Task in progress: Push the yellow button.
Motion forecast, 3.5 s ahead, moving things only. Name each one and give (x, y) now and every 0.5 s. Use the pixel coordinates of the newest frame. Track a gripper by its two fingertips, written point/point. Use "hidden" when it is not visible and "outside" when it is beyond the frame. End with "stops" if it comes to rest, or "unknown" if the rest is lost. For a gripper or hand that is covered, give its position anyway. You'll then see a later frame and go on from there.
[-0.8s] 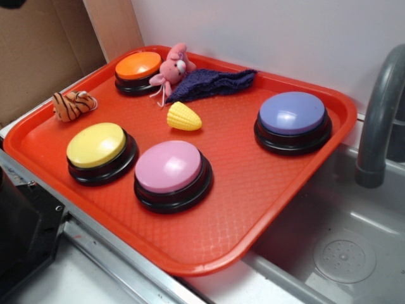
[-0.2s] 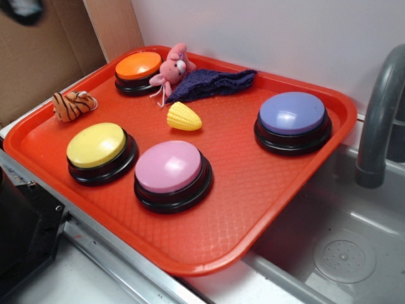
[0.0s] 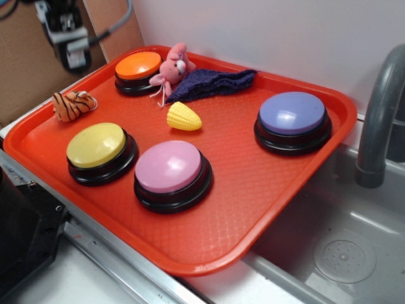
robot's right gripper: (70, 50)/(85, 68) (101, 133)/(110, 167) (109, 120)/(120, 151) (86, 87)/(99, 119) (76, 84)/(90, 114) (65, 78)/(87, 101) (58, 74)/(92, 93) (50, 63)/(84, 80)

